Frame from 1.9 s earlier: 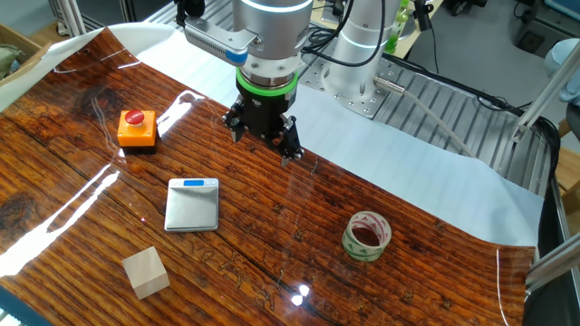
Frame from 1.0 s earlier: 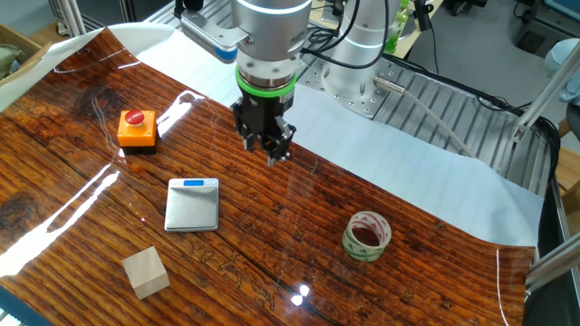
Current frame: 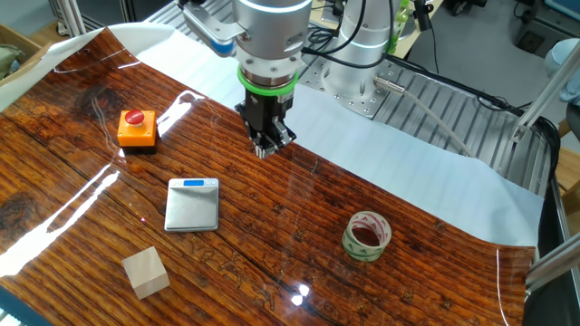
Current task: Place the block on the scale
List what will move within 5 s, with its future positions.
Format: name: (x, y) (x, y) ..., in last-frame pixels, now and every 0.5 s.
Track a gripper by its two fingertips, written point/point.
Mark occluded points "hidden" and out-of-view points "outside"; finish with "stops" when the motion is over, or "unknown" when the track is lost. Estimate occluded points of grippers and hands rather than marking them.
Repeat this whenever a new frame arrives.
gripper: (264, 155)/(264, 155) (267, 154)/(267, 154) (257, 165)/(257, 165) (241, 179)/(241, 179) (222, 198)/(222, 198) (202, 215)/(202, 215) (201, 224)/(201, 224) (202, 221)/(202, 221) stops

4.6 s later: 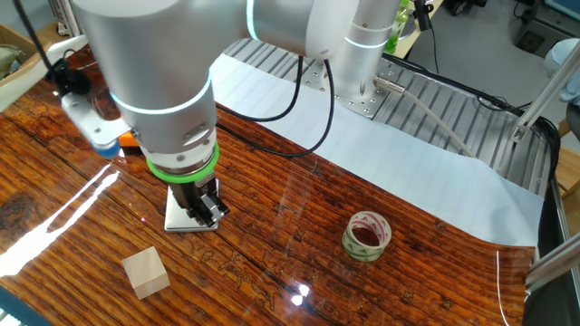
gripper: (203, 222)/(203, 222) (203, 221)/(203, 221) (205, 217)/(205, 217) (203, 221)/(203, 221) (203, 221)/(203, 221) (188, 234)/(188, 234) (152, 260)/(152, 260) (137, 259)/(137, 259) (132, 264)/(132, 264) (133, 267)/(133, 267) (140, 271)/(135, 262)

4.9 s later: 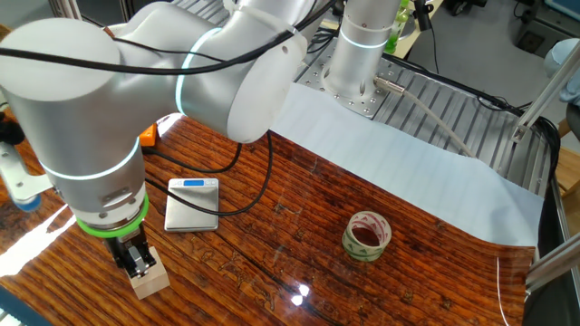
gripper: (138, 272)/(133, 263) (142, 273)/(134, 260) (145, 283)/(131, 257) (147, 285)/(132, 256) (149, 290)/(131, 255) (150, 289)/(133, 255) (154, 288)/(136, 254) (154, 289)/(136, 255) (152, 285)/(138, 261) (152, 284)/(138, 262) (150, 280)/(135, 257)

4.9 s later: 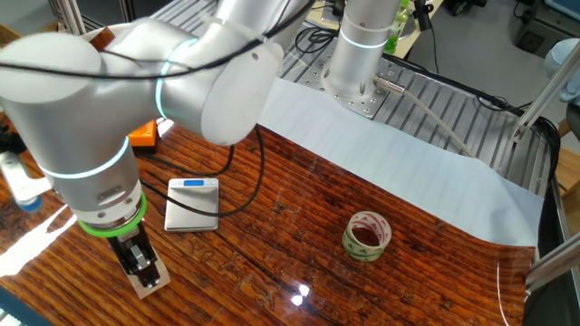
wooden block: (147, 273) (152, 263) (162, 246) (170, 233) stops
gripper: (151, 282)/(136, 260) (153, 273)/(137, 250) (171, 253)/(154, 231) (177, 240)/(160, 220) stops

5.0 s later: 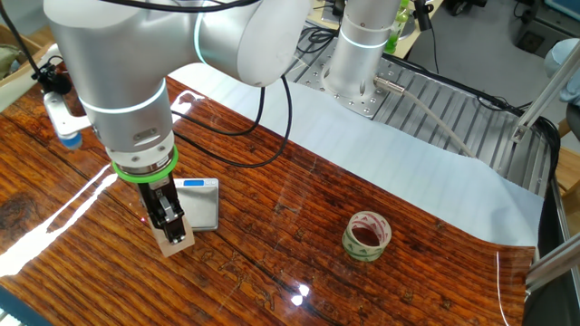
wooden block: (171, 232) (171, 233) (172, 233) (172, 227) (173, 216) (181, 206) (183, 202) (184, 197) (185, 197) stops
gripper: (175, 241)/(163, 219) (175, 242)/(163, 219) (175, 241)/(164, 218) (176, 240)/(165, 217) (175, 225)/(165, 202) (185, 214)/(177, 191) (187, 203)/(180, 182) (183, 205)/(179, 183) (182, 204)/(179, 182) (184, 204)/(182, 182) (187, 208)/(185, 185)

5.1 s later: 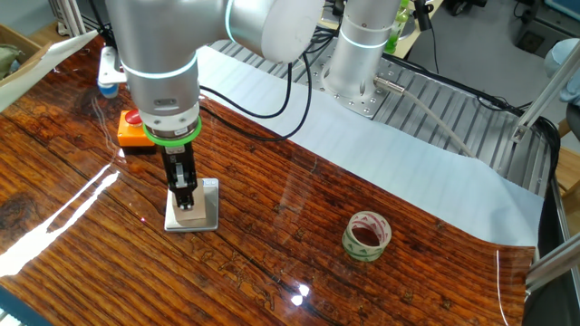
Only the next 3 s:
gripper: (187, 208)/(185, 186) (187, 208)/(185, 185) (187, 208)/(185, 186) (187, 208)/(186, 186) (187, 210)/(186, 182) (194, 200)/(189, 164) (208, 181)/(196, 155)

